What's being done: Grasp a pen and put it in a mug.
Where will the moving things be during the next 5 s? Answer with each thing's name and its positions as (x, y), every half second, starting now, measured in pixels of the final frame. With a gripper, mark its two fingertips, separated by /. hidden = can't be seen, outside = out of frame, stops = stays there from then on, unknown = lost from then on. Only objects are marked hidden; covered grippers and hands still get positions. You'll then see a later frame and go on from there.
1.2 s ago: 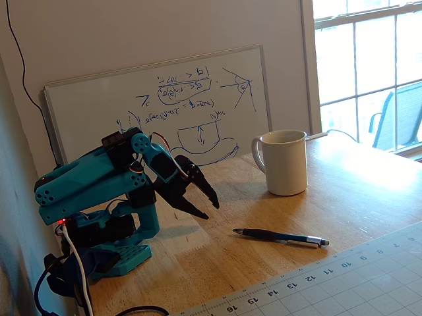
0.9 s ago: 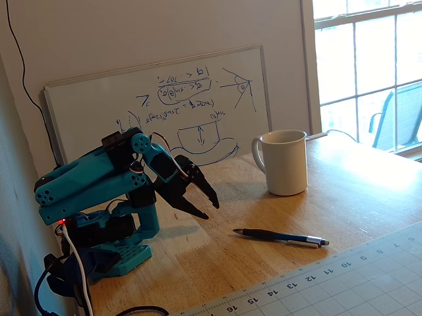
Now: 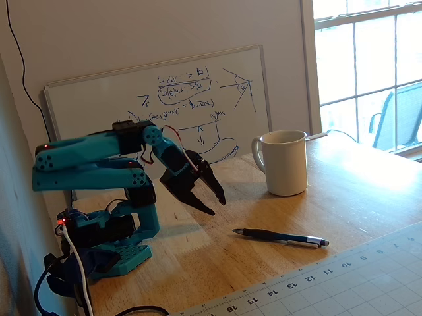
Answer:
dark blue and silver pen: (282, 238) (282, 238) (282, 238) (282, 238) (282, 238) (282, 238) (282, 213) (283, 188) (282, 159) (277, 123) (272, 88)
gripper: (216, 214)/(223, 207) (236, 202)/(238, 195) (259, 220)/(258, 215) (277, 232)/(276, 226) (276, 236)/(274, 225) (274, 248)/(272, 236) (274, 245)/(274, 243) (286, 205)/(285, 203) (270, 161)/(270, 158) (257, 118)/(255, 116) (270, 81)/(267, 81)

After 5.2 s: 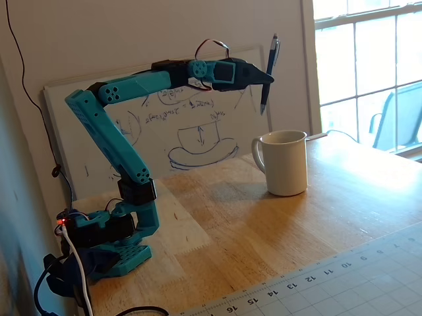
dark blue and silver pen: (270, 74) (273, 94) (275, 114) (278, 133) (280, 152) (281, 160) stops
gripper: (272, 81)/(269, 81) (280, 85)/(277, 86) (280, 123)/(277, 123) (287, 129)/(284, 129) (286, 112)/(277, 112) (274, 106)/(268, 95) (249, 137)/(252, 122) (229, 175)/(232, 168) (226, 200)/(229, 195) (213, 214)/(214, 213) (210, 217)/(210, 217)

